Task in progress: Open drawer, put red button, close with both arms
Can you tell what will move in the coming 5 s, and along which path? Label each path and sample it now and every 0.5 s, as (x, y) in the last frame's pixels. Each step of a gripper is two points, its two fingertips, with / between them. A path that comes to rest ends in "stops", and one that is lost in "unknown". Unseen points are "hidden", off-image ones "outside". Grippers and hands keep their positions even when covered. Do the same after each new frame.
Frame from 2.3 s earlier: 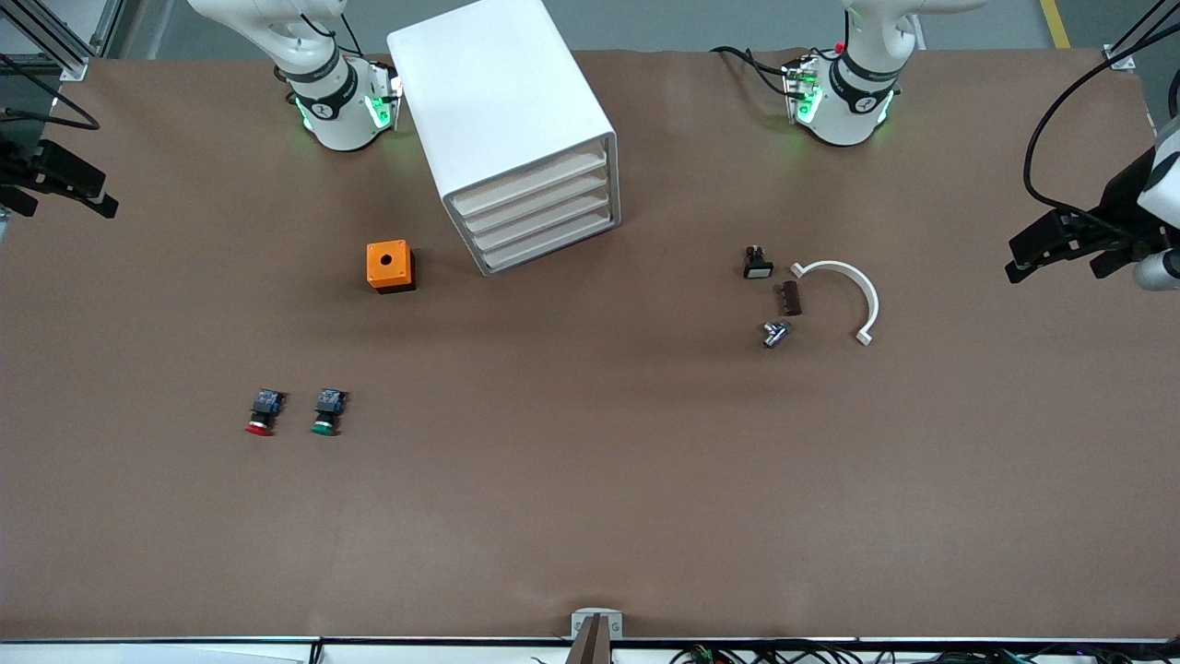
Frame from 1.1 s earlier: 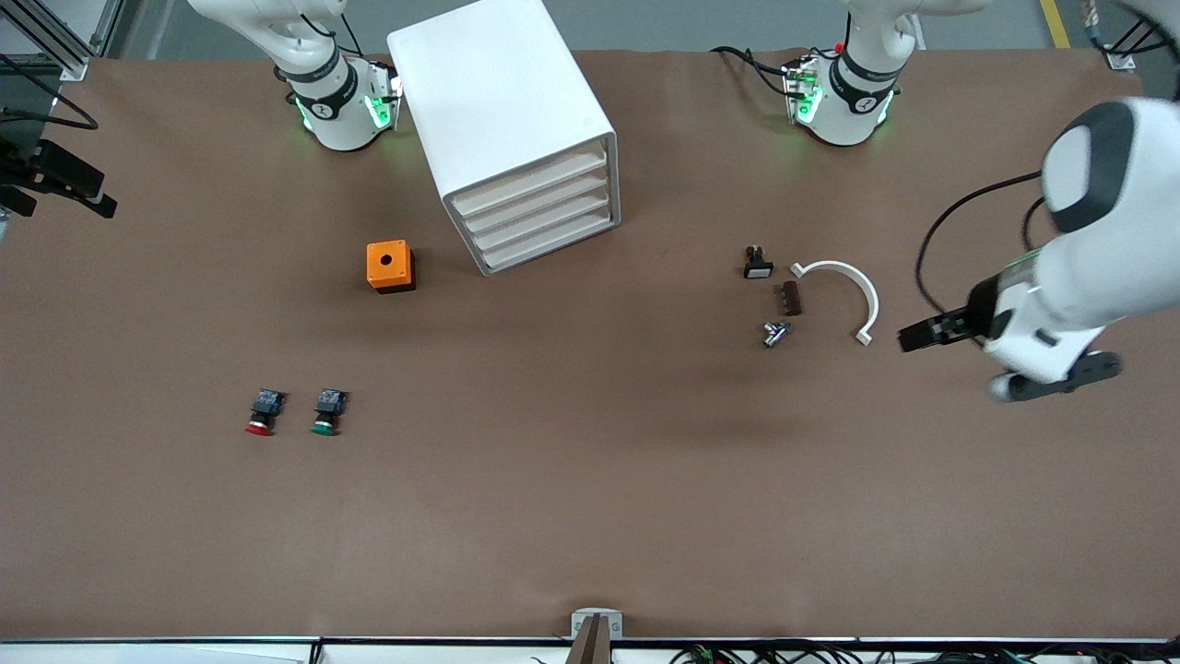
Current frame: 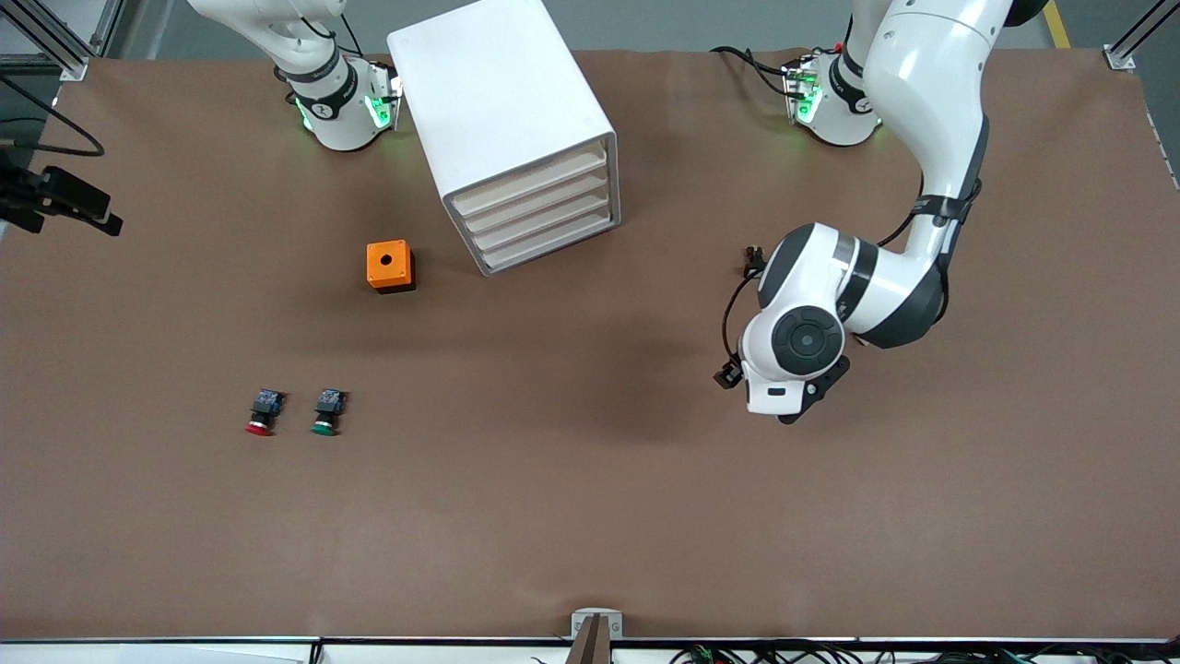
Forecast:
white cabinet drawer: (514, 148) (514, 148) (514, 148) (514, 148) (514, 148) (514, 148) (514, 148) (514, 148) (521, 162) (530, 182) (542, 211)
robot's left gripper: (729, 366)/(767, 328) (671, 314)/(705, 274) (605, 278)/(617, 230) (582, 238)/(584, 204) (578, 210)/(579, 186) (576, 196)/(577, 175) (570, 182)/(571, 167) (570, 178)/(570, 171) (571, 179)/(571, 174) (586, 206)/(586, 201) (609, 239)/(609, 232)
robot's right gripper: (44, 227)/(117, 230) (70, 273)/(140, 278) (81, 297)/(145, 305) (80, 300)/(145, 308) (103, 317)/(163, 326) (152, 349)/(203, 360) (187, 377)/(235, 388) (213, 387)/(259, 398) (224, 391)/(269, 402) (231, 392)/(275, 404) (238, 394)/(280, 406)

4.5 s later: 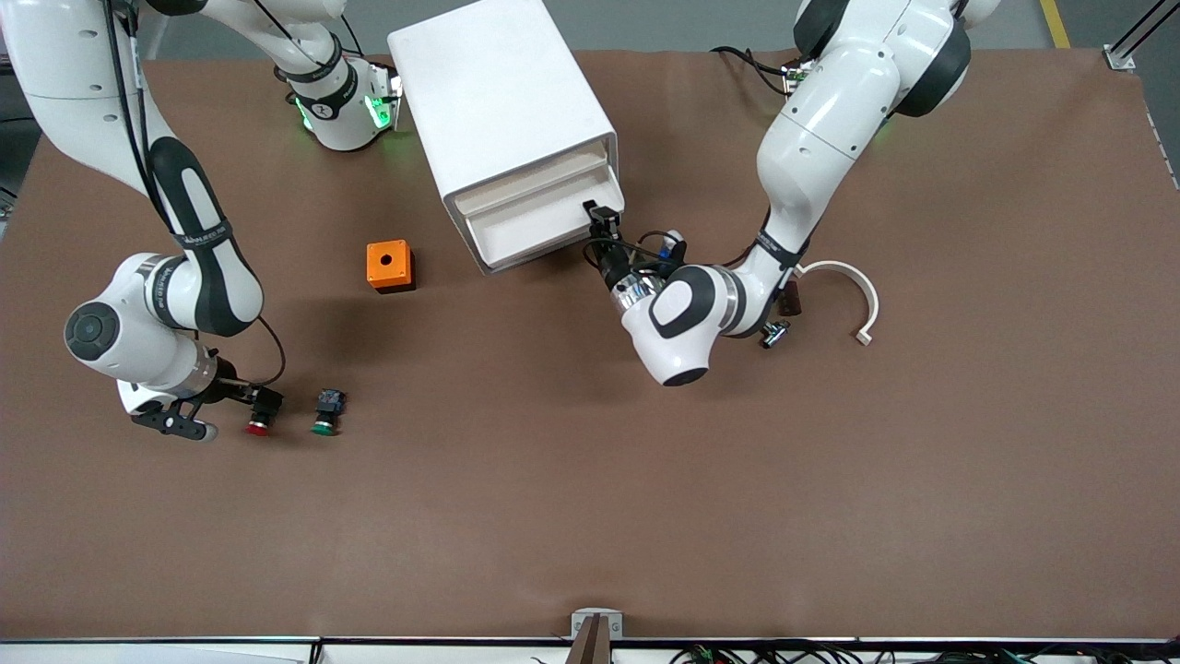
red push button: (264, 411) (264, 411) (262, 412) (260, 413) (258, 410) (279, 377) (340, 320) (419, 288) (499, 255) (549, 239) (559, 241)
white cabinet drawer: (529, 181) (542, 210) (546, 219) stops
robot's left gripper: (585, 205)/(585, 200) (608, 238)/(608, 231) (618, 249)/(618, 242) (622, 255)/(623, 246) (618, 278)/(627, 242) (622, 303)/(646, 259) (631, 308)/(668, 267) (652, 340)/(694, 308) (623, 370)/(670, 343) (604, 372)/(653, 348) (604, 362)/(652, 338)
robot's right gripper: (231, 392)/(274, 404) (238, 394)/(280, 406) (242, 394)/(281, 405) (256, 396)/(274, 401) (255, 396)/(274, 401) (259, 364)/(279, 373) (374, 277)/(394, 293) (481, 235)/(497, 253) (541, 221)/(555, 238) (560, 217)/(572, 235) (569, 221)/(580, 239)

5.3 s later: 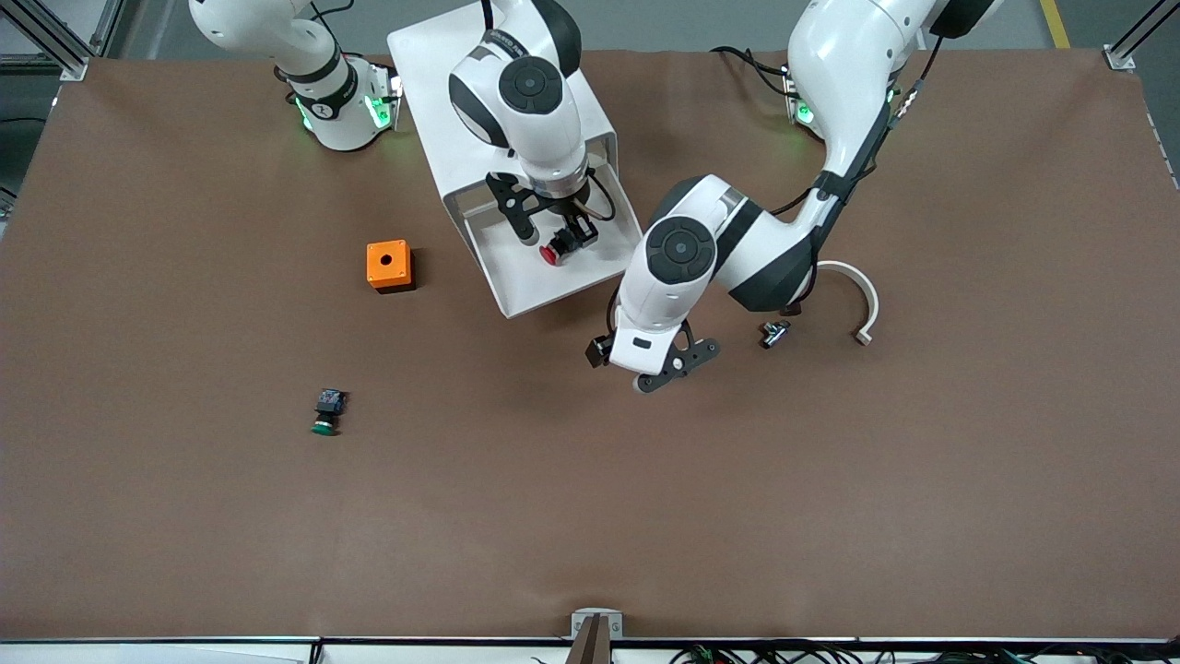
white cabinet drawer: (549, 227) (549, 227) (549, 227) (549, 227) (544, 215) (534, 195) (523, 168) (514, 148) stops
robot's left gripper: (604, 358)/(650, 333) (586, 341)/(631, 316) (586, 324)/(631, 300) (579, 311)/(624, 288) (564, 294)/(610, 274) (546, 272)/(593, 254) (527, 243)/(574, 228) (516, 225)/(562, 210) (515, 224)/(561, 208) (523, 249)/(570, 231) (567, 303)/(613, 275)
robot's right gripper: (570, 218)/(584, 240) (548, 218)/(582, 255) (439, 247)/(492, 272) (257, 270)/(322, 280) (127, 273)/(195, 273) (111, 274)/(181, 274) (86, 275)/(156, 272) (81, 276)/(152, 273) (45, 275)/(121, 274) (46, 250)/(121, 248) (9, 217)/(89, 216)

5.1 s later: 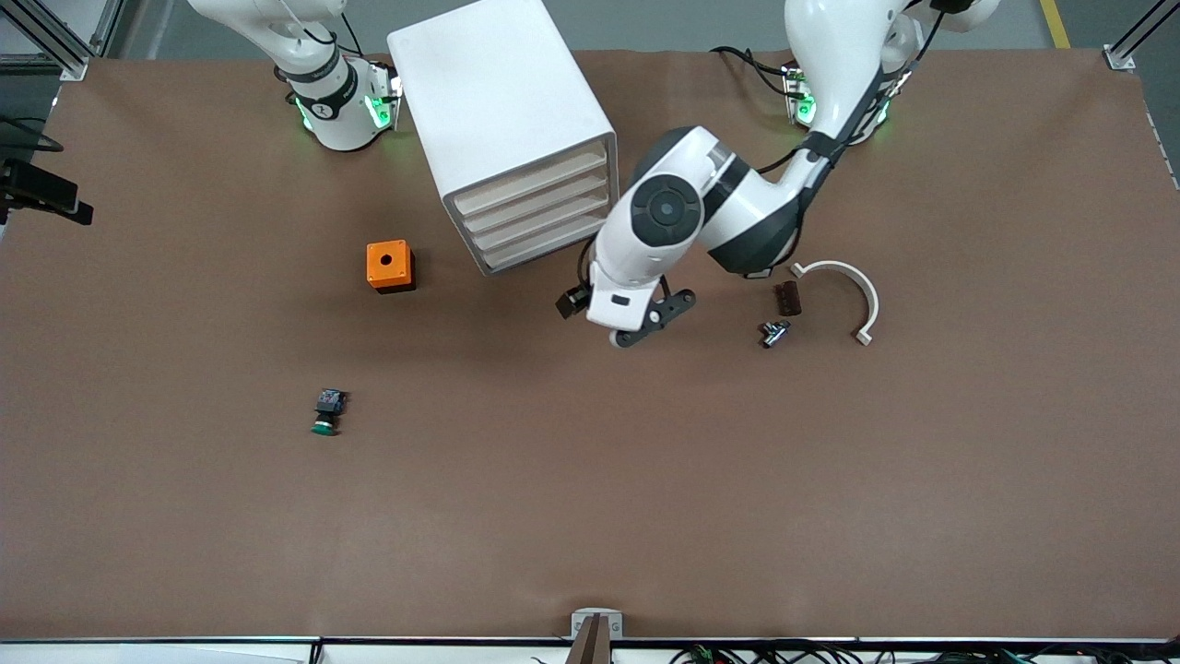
robot's left gripper: (573, 307)/(619, 279) (636, 349)/(677, 311) (676, 368)/(718, 331) (805, 309)/(866, 294) (934, 263)/(996, 261) (934, 254)/(996, 254) (995, 259)/(1060, 256) (1032, 275)/(1109, 271) (1024, 274)/(1103, 271) (1021, 254)/(1100, 251) (1016, 251)/(1095, 250)
robot's right gripper: (9, 217)/(88, 217) (8, 203)/(87, 203) (9, 179)/(88, 181) (11, 179)/(89, 181) (11, 180)/(89, 182) (9, 182)/(88, 184) (10, 180)/(89, 182) (8, 180)/(87, 182) (1, 187)/(81, 188) (12, 186)/(88, 187) (14, 180)/(91, 182)

